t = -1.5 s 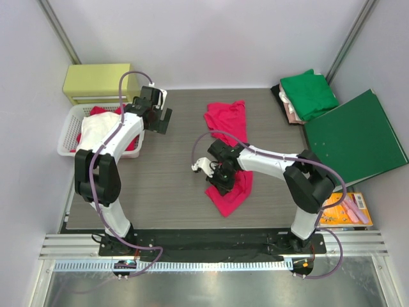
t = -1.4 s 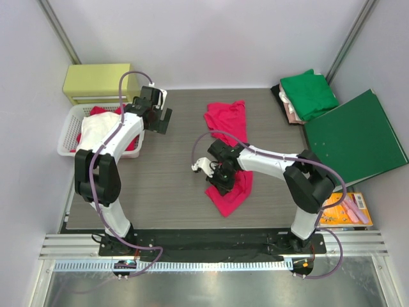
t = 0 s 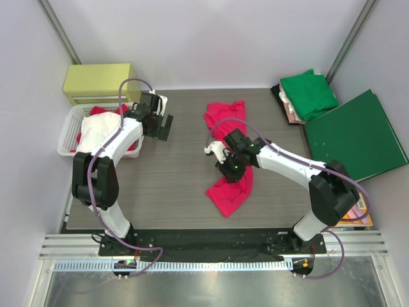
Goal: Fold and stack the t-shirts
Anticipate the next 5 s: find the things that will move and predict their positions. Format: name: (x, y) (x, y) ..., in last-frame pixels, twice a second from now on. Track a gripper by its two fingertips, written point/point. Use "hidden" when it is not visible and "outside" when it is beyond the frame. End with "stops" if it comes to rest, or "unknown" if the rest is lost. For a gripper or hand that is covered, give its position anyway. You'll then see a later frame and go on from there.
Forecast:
robot's left gripper: (143, 132)/(163, 137) (143, 132)/(163, 137) (143, 131)/(163, 136) (143, 130)/(163, 135) (143, 130)/(163, 136) (143, 131)/(163, 137) (143, 131)/(163, 136) (143, 130)/(163, 136) (142, 130)/(162, 136) (163, 124)/(180, 132) (189, 122)/(205, 131)
robot's right gripper: (227, 182)/(229, 179) (228, 200)/(232, 190) (235, 207)/(238, 196) (244, 207)/(248, 193) (238, 197)/(241, 187) (229, 191)/(231, 187) (229, 202)/(229, 202) (227, 219)/(227, 219) (220, 206)/(220, 197) (244, 148)/(257, 134) (249, 132)/(261, 124)

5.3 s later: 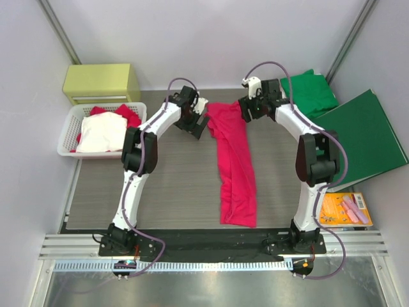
robot's left gripper: (185, 129)/(200, 137) (177, 127)/(194, 135) (176, 127)/(193, 135) (176, 128)/(192, 136) (176, 129)/(192, 137) (176, 132)/(192, 140) (175, 135)/(191, 143) (174, 130)/(191, 138) (171, 133)/(188, 142) (167, 134)/(185, 143) (168, 134)/(185, 143)
robot's right gripper: (242, 116)/(254, 109) (234, 103)/(242, 99) (233, 106)/(239, 104) (237, 109)/(237, 109) (253, 109)/(253, 109) (256, 107)/(263, 104) (260, 118)/(274, 114) (263, 127)/(263, 127) (245, 117)/(245, 117) (244, 121)/(244, 121) (239, 110)/(239, 110)

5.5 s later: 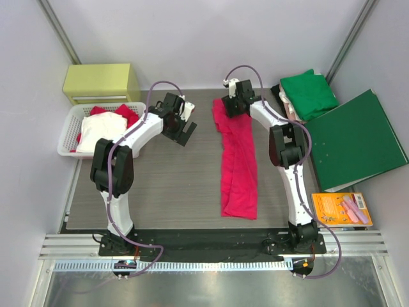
red t-shirt: (237, 157) (238, 159) (238, 159) (238, 159) (238, 159) (238, 159) (235, 155) (229, 146) stops
robot's left gripper: (168, 134)/(185, 144) (171, 140)/(189, 147) (201, 172)/(213, 180) (212, 188)/(222, 190) (192, 149)/(209, 157) (173, 144)/(191, 152) (172, 145)/(190, 152) (169, 146)/(188, 153) (185, 165)/(199, 170) (207, 175)/(219, 175) (193, 164)/(206, 162)
robot's right gripper: (227, 114)/(237, 109) (234, 89)/(253, 81) (257, 162)/(275, 148) (246, 178)/(258, 170) (241, 164)/(252, 157) (225, 139)/(225, 139) (220, 141)/(220, 141) (209, 134)/(215, 130) (228, 136)/(242, 124) (247, 171)/(258, 166) (250, 168)/(259, 166)

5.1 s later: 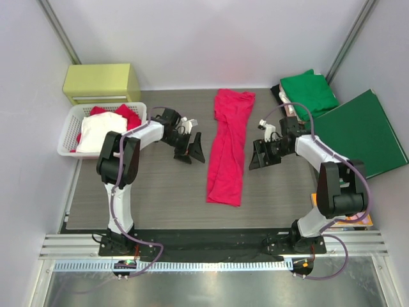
robot's left gripper: (193, 163)/(205, 162) (194, 157)/(207, 157) (177, 146)/(195, 151) (195, 151)/(210, 153) (206, 161)/(217, 160) (198, 172)/(210, 171) (150, 130)/(171, 135) (107, 128)/(132, 128) (101, 128)/(126, 127) stops
robot's right gripper: (249, 168)/(259, 166) (247, 168)/(255, 166) (261, 149)/(277, 146) (245, 157)/(256, 157) (239, 160)/(246, 161) (245, 172)/(252, 171) (232, 190)/(237, 178) (222, 208)/(223, 194) (219, 213)/(218, 195) (220, 213)/(220, 194) (218, 201)/(220, 184)

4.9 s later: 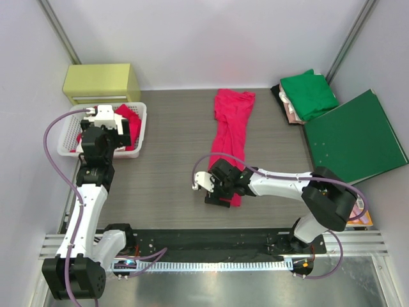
red t-shirt: (229, 146) (229, 146) (229, 148) (228, 155) (229, 146) (229, 139) (229, 136) stops
robot's left gripper: (99, 129)/(125, 128) (99, 129)/(125, 128) (100, 130)/(125, 129) (101, 132)/(126, 131) (104, 133)/(128, 132) (105, 133)/(130, 133) (107, 134)/(131, 135) (109, 137)/(133, 137) (112, 137)/(135, 137) stops
robot's right gripper: (219, 202)/(220, 185) (217, 197)/(218, 188) (220, 200)/(220, 199) (217, 207)/(217, 207) (218, 179)/(218, 179) (225, 152)/(225, 152) (225, 142)/(225, 141) (227, 139)/(231, 123) (231, 132)/(242, 114) (238, 136)/(253, 119) (234, 137)/(249, 122)

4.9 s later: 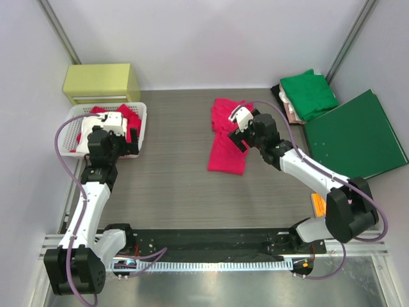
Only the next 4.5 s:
robot's right gripper: (238, 138)/(254, 123) (218, 128)/(231, 117) (218, 133)/(228, 125) (220, 130)/(227, 125) (221, 133)/(230, 127) (221, 132)/(229, 125) (221, 139)/(228, 133) (224, 137)/(224, 137) (217, 136)/(217, 136) (212, 135)/(223, 124)

